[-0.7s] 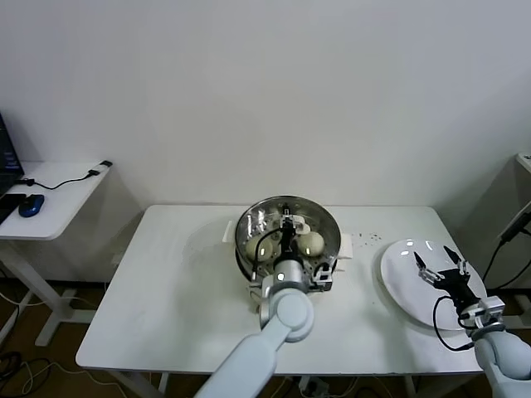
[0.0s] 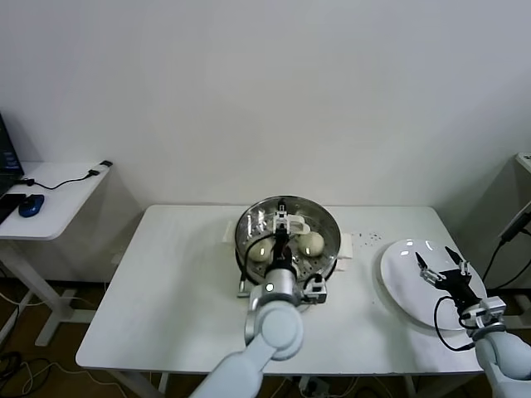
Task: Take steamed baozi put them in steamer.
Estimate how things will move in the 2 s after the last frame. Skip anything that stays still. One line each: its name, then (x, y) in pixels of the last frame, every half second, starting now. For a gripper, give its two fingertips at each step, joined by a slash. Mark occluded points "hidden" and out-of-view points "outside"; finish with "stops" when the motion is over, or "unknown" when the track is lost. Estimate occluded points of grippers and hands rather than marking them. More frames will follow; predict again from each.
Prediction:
robot's left gripper: (282, 199)/(283, 223) (240, 203)/(251, 228) (162, 232)/(194, 249) (129, 274)/(168, 277) (105, 294)/(146, 293)
robot's right gripper: (444, 249)/(414, 255) (447, 251)/(416, 257) (439, 253)/(407, 259) (425, 258)/(394, 264) (425, 262)/(393, 268)

